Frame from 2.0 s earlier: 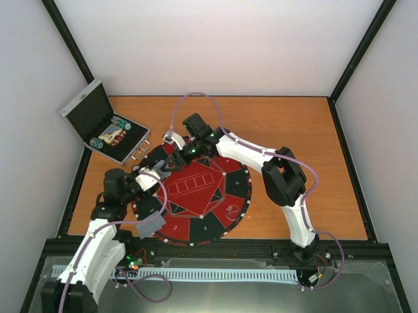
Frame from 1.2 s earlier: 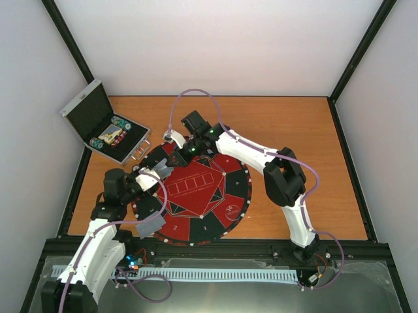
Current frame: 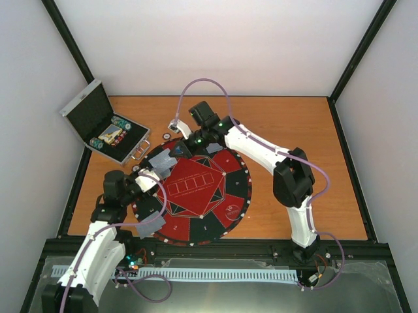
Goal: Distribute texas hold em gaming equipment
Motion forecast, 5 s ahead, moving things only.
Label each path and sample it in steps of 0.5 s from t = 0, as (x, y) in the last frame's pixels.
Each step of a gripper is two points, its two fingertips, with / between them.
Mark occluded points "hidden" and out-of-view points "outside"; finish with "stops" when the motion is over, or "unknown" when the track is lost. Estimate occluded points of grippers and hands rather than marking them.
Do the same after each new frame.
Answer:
queen playing card: (163, 160) (176, 136) (183, 131) hidden hidden hidden hidden hidden hidden hidden (164, 188)
red-suited number card: (159, 171) (155, 167) (145, 162) stops
blue-backed card deck: (159, 171) (155, 167) (145, 162) stops
robot's left gripper: (158, 170)/(165, 181) (150, 166)/(160, 177) (141, 162)/(153, 171) (137, 161)/(149, 170) stops
robot's right gripper: (170, 156)/(170, 156) (181, 134)/(181, 133) (188, 134)/(188, 134) (178, 174)/(178, 174) (172, 194)/(172, 194) (167, 196)/(167, 196) (165, 198)/(165, 197) (164, 197)/(164, 197) (163, 200)/(163, 196) (165, 204)/(166, 197) (174, 178)/(178, 171)

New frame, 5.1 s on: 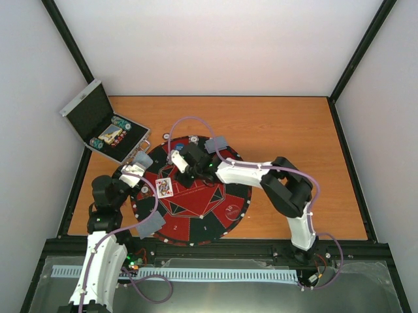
red-suited number card: (142, 161) (142, 161) (142, 161) (146, 165) (151, 170) (152, 171) (153, 171) (154, 170) (156, 168) (157, 166) hidden
blue-backed card deck: (142, 161) (142, 161) (142, 161) (146, 165) (151, 170) stops
robot's left gripper: (138, 161)/(150, 170) (138, 162)/(150, 170) (138, 162)/(150, 170) (138, 162)/(150, 170) (148, 168)/(157, 178) stops
robot's right gripper: (173, 179)/(177, 173) (168, 189)/(172, 186) (166, 190)/(169, 186) (167, 189)/(171, 184) (170, 153)/(179, 145) (152, 171)/(160, 162) (155, 170)/(162, 163) (158, 167)/(161, 164) (161, 164)/(161, 164) (162, 158)/(162, 158) (179, 132)/(179, 132)

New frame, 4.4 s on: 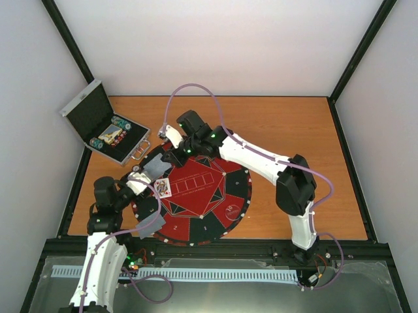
red-suited number card: (157, 166) hidden hidden hidden hidden (176, 185) stops
robot's right gripper: (162, 160)/(162, 160) (175, 137)/(175, 137) (193, 141)/(193, 141) (184, 182)/(184, 182) (182, 190)/(182, 189) (178, 189)/(178, 189) (178, 191)/(178, 191) (177, 194)/(177, 194) (176, 197)/(177, 190) (180, 202)/(184, 182) (165, 150)/(176, 136)

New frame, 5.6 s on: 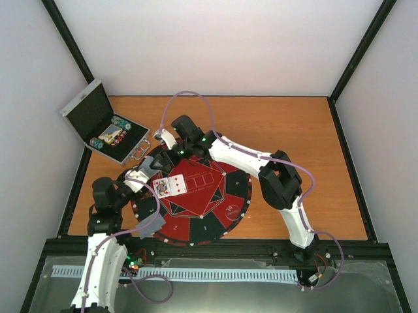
four of spades card: (150, 166) (151, 166) (151, 165) (152, 162) (161, 151) (187, 146) hidden hidden (193, 181) stops
robot's right gripper: (151, 167)/(159, 160) (154, 165)/(158, 161) (155, 163)/(155, 163) (156, 159)/(156, 159) (162, 151)/(162, 151) (190, 133)/(190, 133) (191, 162)/(191, 162) (198, 183)/(198, 183) (195, 187)/(195, 187) (194, 187)/(194, 187) (194, 190)/(191, 183)

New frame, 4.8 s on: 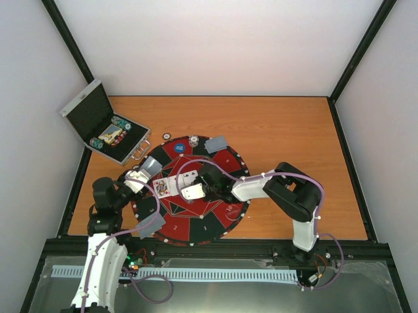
blue-backed card deck: (150, 167) (150, 167) (151, 165) (152, 164) (153, 163) (153, 161) (160, 153) (187, 124) (207, 111) (217, 120) (226, 129)
robot's left gripper: (147, 167)/(157, 178) (147, 167)/(157, 178) (146, 167)/(157, 177) (149, 159)/(158, 171) (150, 159)/(158, 171) (149, 158)/(158, 170) (145, 153)/(161, 174) (127, 118)/(147, 137) (156, 119)/(173, 137) (110, 167)/(132, 173) (102, 185)/(123, 192)
robot's right gripper: (194, 188)/(193, 184) (196, 196)/(191, 174) (208, 121)/(229, 103) (175, 137)/(184, 130) (150, 157)/(154, 152) (149, 162)/(152, 160) (154, 158)/(154, 158) (192, 117)/(193, 117) (208, 108)/(209, 108) (218, 112)/(219, 112) (229, 126)/(230, 125)

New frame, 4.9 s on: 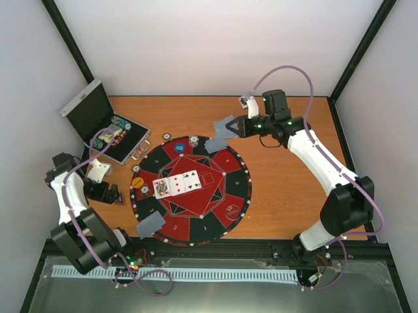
robot's left gripper: (100, 186)/(122, 191) (112, 189)/(129, 205) (119, 184)/(132, 203) (115, 184)/(125, 203) (122, 189)/(133, 205) (121, 191)/(130, 203) (117, 189)/(126, 204) (118, 188)/(127, 202) (119, 188)/(128, 200) (121, 188)/(129, 198) (113, 166)/(122, 177)
robot's right gripper: (227, 126)/(228, 126) (229, 128)/(230, 128) (229, 129)/(231, 129) (230, 130)/(231, 129) (231, 130)/(232, 130) (232, 129)/(234, 128) (234, 128)/(235, 128) stops

